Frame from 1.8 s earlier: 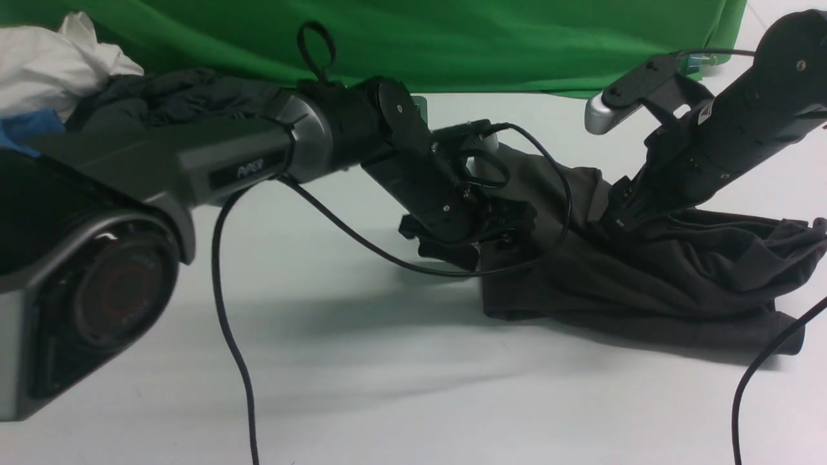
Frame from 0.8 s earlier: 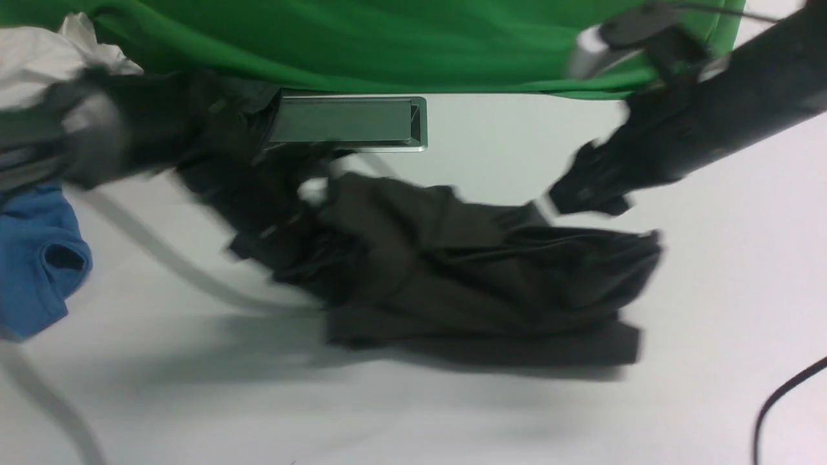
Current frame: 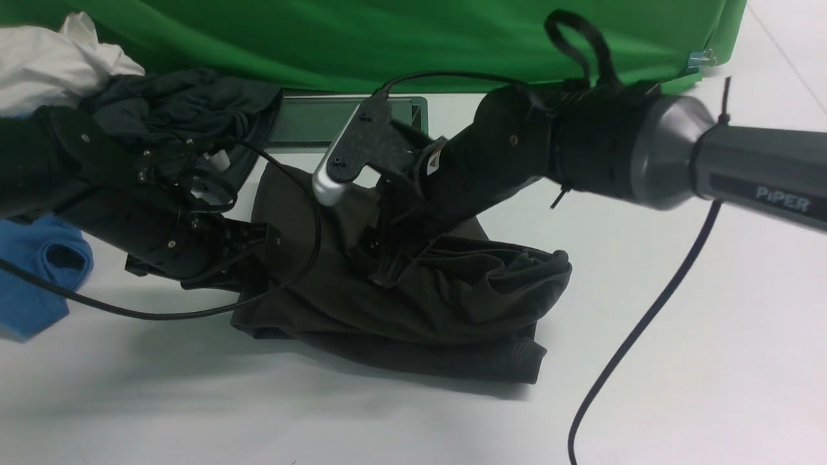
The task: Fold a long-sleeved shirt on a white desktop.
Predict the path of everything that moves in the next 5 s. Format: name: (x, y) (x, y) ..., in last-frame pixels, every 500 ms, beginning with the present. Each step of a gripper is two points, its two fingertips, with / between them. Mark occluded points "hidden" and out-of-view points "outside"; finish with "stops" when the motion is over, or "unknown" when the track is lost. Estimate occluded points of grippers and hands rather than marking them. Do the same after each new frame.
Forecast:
dark long-sleeved shirt: (393, 282) (393, 282) (395, 279) (397, 280) (398, 282) (407, 286) (416, 293) (420, 296) (424, 290) (428, 285) (427, 283)
robot's left gripper: (255, 282)/(260, 281) (255, 282)/(261, 281) (256, 286)/(261, 285) (254, 291)/(260, 290) (248, 297)/(256, 296) (222, 302)/(267, 301) (249, 223)/(300, 220) (295, 321)/(298, 321) (284, 338)/(285, 337) (293, 332)/(294, 332) (265, 318)/(293, 313)
robot's right gripper: (359, 261)/(382, 215) (363, 261)/(373, 241) (431, 182)/(433, 180) (509, 186)/(515, 181) (539, 173)/(572, 155) (479, 330)/(506, 310) (487, 273)/(515, 252) (505, 248)/(506, 247) (546, 259)/(547, 258) (529, 155)/(531, 155) (479, 326)/(483, 323)

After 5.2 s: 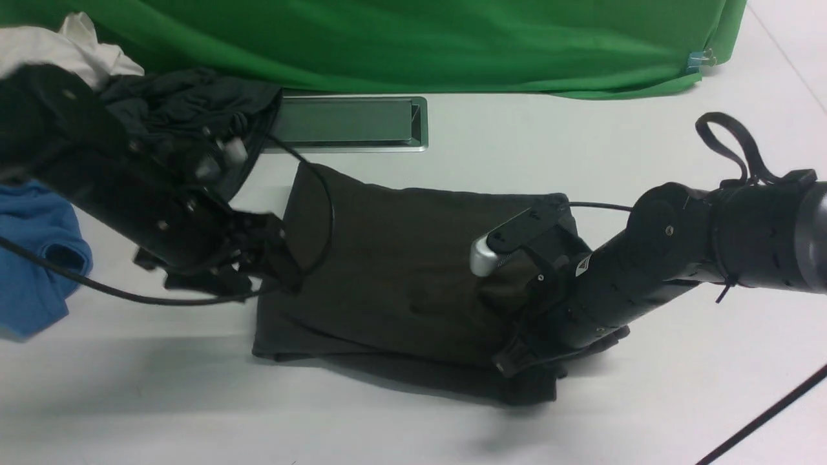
dark long-sleeved shirt: (425, 282) (445, 267) stops
robot's left gripper: (249, 292)/(295, 286) (238, 209)/(292, 203) (205, 298)/(236, 305) (83, 439)/(85, 440) (49, 449)/(52, 451) outside outside (37, 396)/(41, 396) (37, 396)/(41, 396) (37, 395)/(40, 396) (24, 395)/(27, 396)
robot's right gripper: (508, 355)/(513, 352) (525, 284)/(532, 281) (569, 165)/(580, 158) (782, 234)/(799, 218) (768, 285)/(786, 266) (767, 285)/(786, 266) (767, 285)/(786, 266) (766, 287)/(788, 264) (765, 288)/(789, 263) (815, 250)/outside outside

